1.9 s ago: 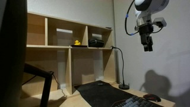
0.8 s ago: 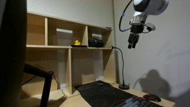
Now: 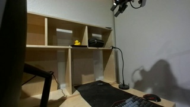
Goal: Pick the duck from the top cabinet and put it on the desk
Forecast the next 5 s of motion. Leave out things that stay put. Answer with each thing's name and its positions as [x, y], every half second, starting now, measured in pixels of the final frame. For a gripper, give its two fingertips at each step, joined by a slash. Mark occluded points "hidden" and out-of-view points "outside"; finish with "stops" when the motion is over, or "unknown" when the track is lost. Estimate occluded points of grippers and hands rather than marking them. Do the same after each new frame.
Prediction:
yellow rubber duck: [77, 43] [77, 43] [77, 43] [77, 43] [77, 43] [77, 43] [78, 43] [78, 43] [79, 43] [79, 42] [80, 34]
gripper: [116, 16]/[112, 11] [112, 27]/[109, 23] [95, 36]/[89, 35] [93, 36]/[86, 35] [87, 37]/[79, 35] [86, 40]/[78, 38] [83, 42]/[76, 41] [83, 43]/[76, 43] [82, 45]/[75, 45] [81, 45]/[77, 45] [82, 36]/[79, 35]

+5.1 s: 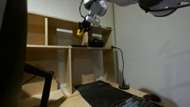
yellow rubber duck: [80, 33] [87, 38] [94, 51] [99, 64] [99, 74] [98, 75] [93, 72] [90, 72] [90, 72] [90, 72] [89, 70]
gripper: [83, 34]/[80, 33] [93, 31]/[91, 30] [103, 45]/[100, 44] [103, 64]/[101, 64] [103, 75]/[100, 75] [101, 76]/[99, 75] [97, 73]/[95, 73] [92, 73]/[90, 73] [93, 73]/[92, 73] [93, 74]/[92, 74] [92, 72]/[91, 72]

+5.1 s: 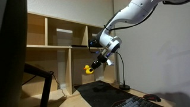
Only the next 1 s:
yellow rubber duck: [89, 70] [82, 91] [77, 95]
gripper: [92, 71]/[91, 71] [93, 69]/[90, 70] [95, 67]/[90, 68]

